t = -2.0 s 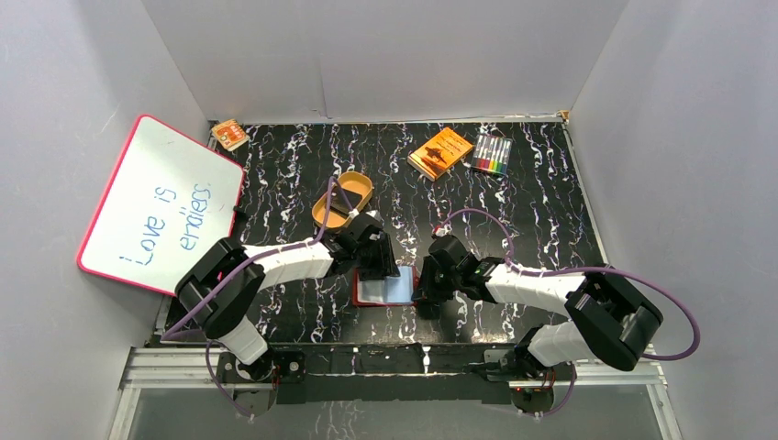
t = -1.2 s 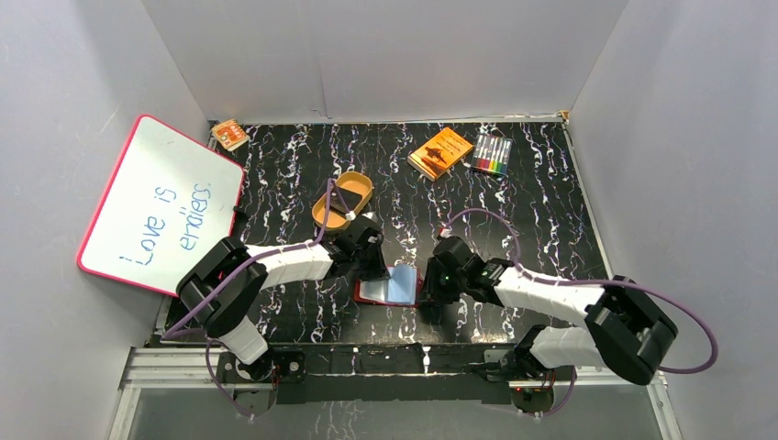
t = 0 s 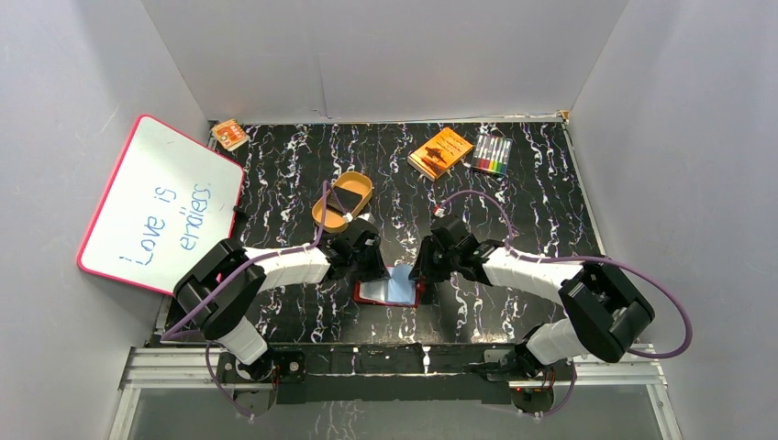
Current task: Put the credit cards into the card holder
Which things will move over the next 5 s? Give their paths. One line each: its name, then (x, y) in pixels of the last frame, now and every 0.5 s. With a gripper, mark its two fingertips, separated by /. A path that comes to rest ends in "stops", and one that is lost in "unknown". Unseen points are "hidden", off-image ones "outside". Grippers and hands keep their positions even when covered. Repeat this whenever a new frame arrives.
robot's left gripper: (387, 277)/(388, 277) (387, 278)/(388, 277) (387, 278)/(388, 277) (387, 278)/(388, 277) (386, 277)/(388, 277) (386, 278)/(388, 277) (386, 278)/(388, 277) (386, 278)/(388, 277) (386, 277)/(388, 277) (382, 281)/(385, 280) (368, 284)/(384, 279)
robot's right gripper: (410, 276)/(413, 277) (407, 270)/(412, 271) (409, 273)/(414, 274) (402, 277)/(410, 278) (406, 266)/(413, 267) (412, 274)/(417, 275) (412, 269)/(419, 270) (410, 272)/(418, 273) (407, 275)/(416, 276) (396, 276)/(402, 276) (396, 277)/(396, 277)

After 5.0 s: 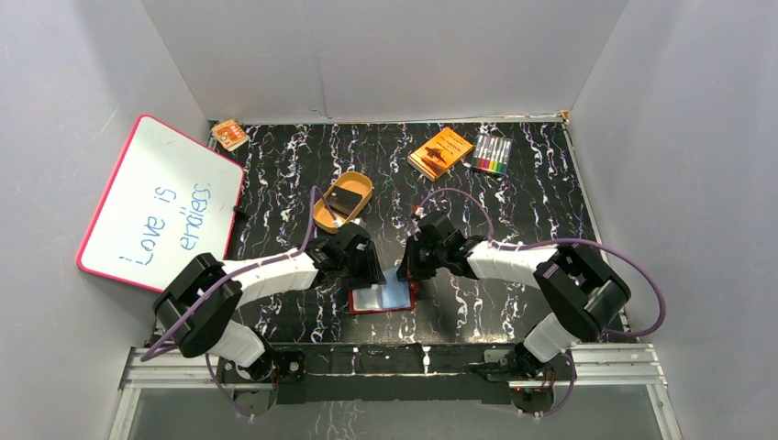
red card holder: (382, 292) (393, 294) (399, 295) (399, 296) (400, 297) (404, 298) stops
orange oval tray: (343, 202) (343, 202) (343, 202) (343, 202) (343, 202) (343, 202) (343, 202) (343, 202) (343, 202) (350, 208) (369, 227)
black credit card: (345, 201) (345, 201) (345, 201) (345, 201) (345, 201) (345, 201) (345, 201) (345, 201) (345, 201) (351, 207) (370, 226)
robot's left gripper: (370, 284)/(384, 281) (378, 276)/(400, 270) (382, 277)/(400, 272) (388, 278)/(391, 277) (384, 281)/(386, 280) (373, 283)/(378, 282) (360, 276)/(376, 273) (322, 231)/(341, 218) (310, 229)/(327, 215) (320, 230)/(327, 225) (329, 233)/(331, 232)
robot's right gripper: (396, 277)/(396, 277) (401, 276)/(401, 276) (403, 278)/(403, 278) (403, 278)/(403, 278) (413, 282)/(413, 282) (423, 286)/(424, 286) (418, 279)/(435, 280) (405, 258)/(420, 257) (405, 256)/(419, 256) (409, 254)/(423, 253) (417, 255)/(431, 255)

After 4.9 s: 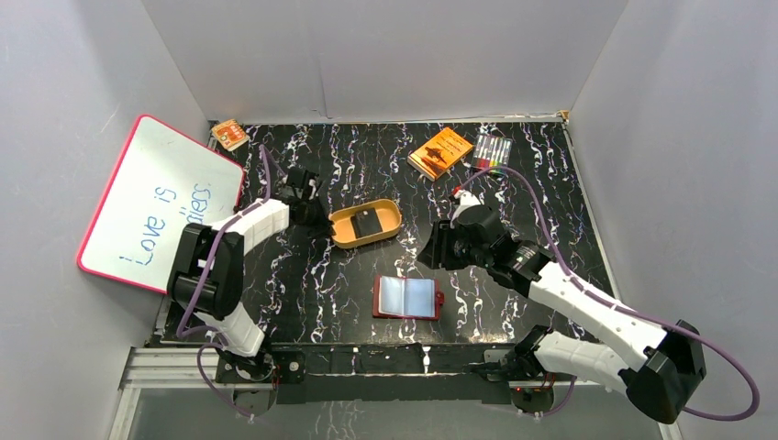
orange oval tray: (366, 224) (380, 242) stops
black credit card: (367, 222) (384, 240) stops
black credit card: (363, 225) (379, 242) stops
robot's left gripper: (332, 236)/(335, 234) (345, 249)/(349, 248) (342, 244)/(354, 239) (352, 223)/(365, 215) (360, 231)/(373, 222) (359, 238)/(372, 230) stops
robot's right gripper: (419, 257)/(433, 256) (411, 260)/(430, 260) (398, 238)/(416, 241) (392, 233)/(409, 235) (390, 238)/(406, 240) (389, 242)/(400, 243) (394, 241)/(398, 242) (397, 240)/(398, 240) (397, 237)/(397, 237) (396, 237)/(396, 237) (392, 241)/(399, 243)

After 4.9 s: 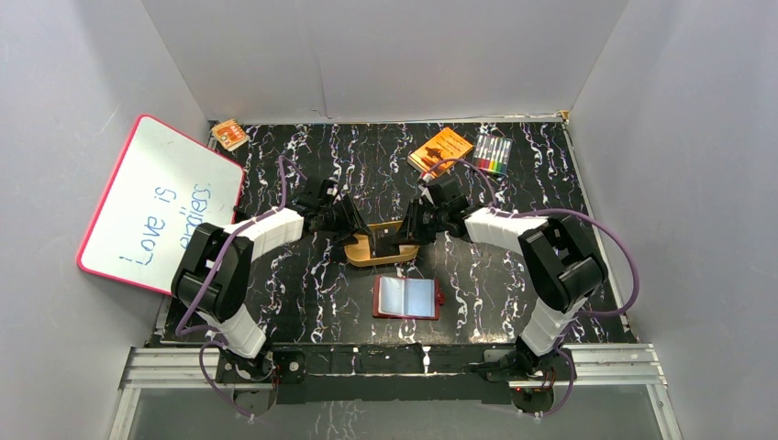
robot's left gripper: (358, 241)/(371, 233) (359, 242)/(372, 235) (359, 242)/(372, 235) (359, 242)/(372, 235) (359, 242)/(372, 235) (360, 241)/(372, 234) (355, 233)/(362, 230) (348, 224)/(354, 222) (325, 247)/(330, 244) (338, 251)/(342, 248) (339, 251)/(343, 248)
robot's right gripper: (393, 240)/(397, 242) (387, 238)/(400, 242) (392, 240)/(401, 242) (395, 240)/(401, 242) (394, 241)/(403, 242) (392, 240)/(406, 242) (410, 229)/(422, 230) (407, 229)/(413, 230) (404, 240)/(404, 240) (394, 243)/(394, 243) (384, 245)/(384, 245)

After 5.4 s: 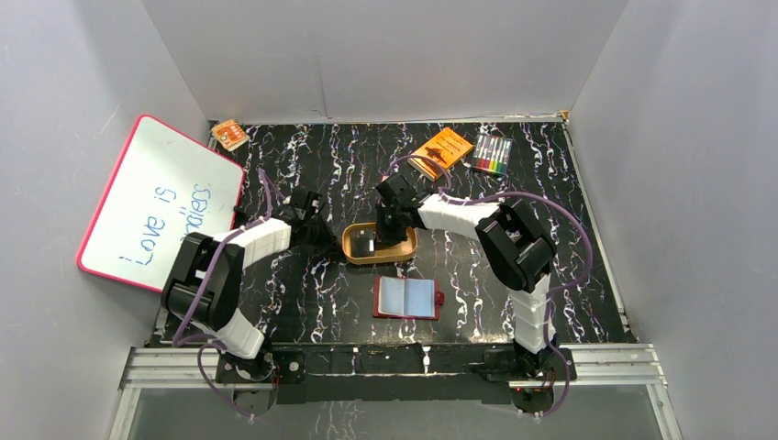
black credit card: (365, 243) (364, 243) (365, 243) (366, 243) (368, 242) (367, 243) (367, 242) (371, 241) (371, 239) (375, 237) (383, 238)
robot's left gripper: (338, 252)/(342, 249) (331, 248)/(336, 244) (327, 241)/(337, 235) (329, 243)/(339, 236) (329, 243)/(339, 236) (329, 243)/(340, 237) (330, 243)/(340, 236) (330, 243)/(340, 236) (328, 242)/(339, 235) (311, 225)/(329, 211) (353, 228)/(361, 214)
robot's right gripper: (376, 247)/(376, 247) (373, 236)/(381, 237) (363, 243)/(377, 245) (369, 245)/(373, 245) (374, 244)/(376, 245) (377, 245)/(383, 246) (378, 244)/(378, 244) (384, 241)/(384, 241) (382, 237)/(382, 237) (388, 236)/(388, 236) (398, 238)/(398, 238)

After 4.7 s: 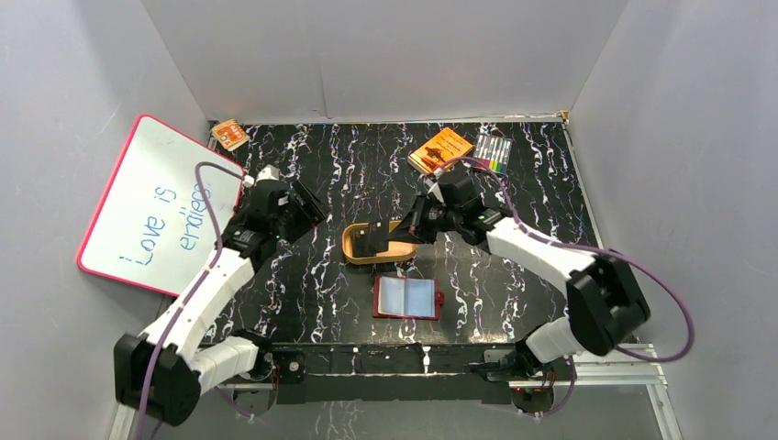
robot's left gripper: (311, 224)/(330, 209) (355, 228)/(362, 215) (365, 231)/(369, 218) (366, 241)/(369, 229) (364, 237)/(366, 228) (362, 233)/(364, 224) (363, 233)/(365, 223) (369, 232)/(370, 224) (373, 228)/(372, 227) stops

